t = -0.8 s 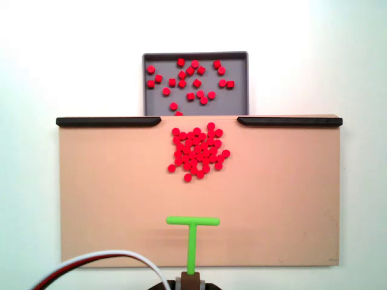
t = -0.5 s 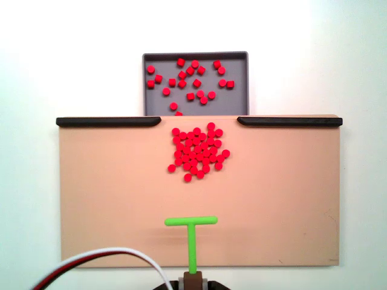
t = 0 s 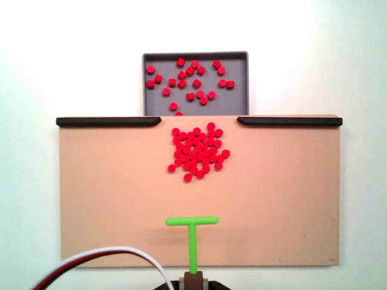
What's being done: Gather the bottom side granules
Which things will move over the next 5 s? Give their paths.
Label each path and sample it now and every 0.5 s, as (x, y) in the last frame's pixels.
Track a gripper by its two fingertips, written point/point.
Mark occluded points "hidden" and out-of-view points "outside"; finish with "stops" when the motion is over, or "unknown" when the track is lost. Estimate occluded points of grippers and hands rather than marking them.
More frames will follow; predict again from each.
green T-shaped pusher: (193, 250) (193, 250) (193, 250) (193, 250) (192, 248) (188, 239) (190, 227) (186, 219) (185, 208) (184, 197) (185, 188)
black robot gripper: (181, 280)/(206, 280) (181, 280)/(206, 280) (181, 280)/(206, 280) (181, 280)/(206, 280) (180, 277)/(205, 277) (176, 262)/(199, 263) (177, 248)/(199, 250) (174, 240)/(196, 241) (173, 230)/(195, 231) (173, 219)/(195, 220) (174, 211)/(196, 212)

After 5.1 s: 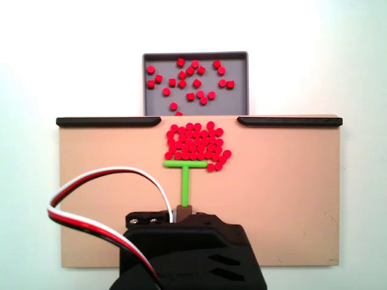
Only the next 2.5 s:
green T-shaped pusher: (185, 188) (176, 239) (192, 248) stops
black robot gripper: (174, 212)/(196, 213) (163, 260)/(187, 261) (179, 274)/(204, 274) stops

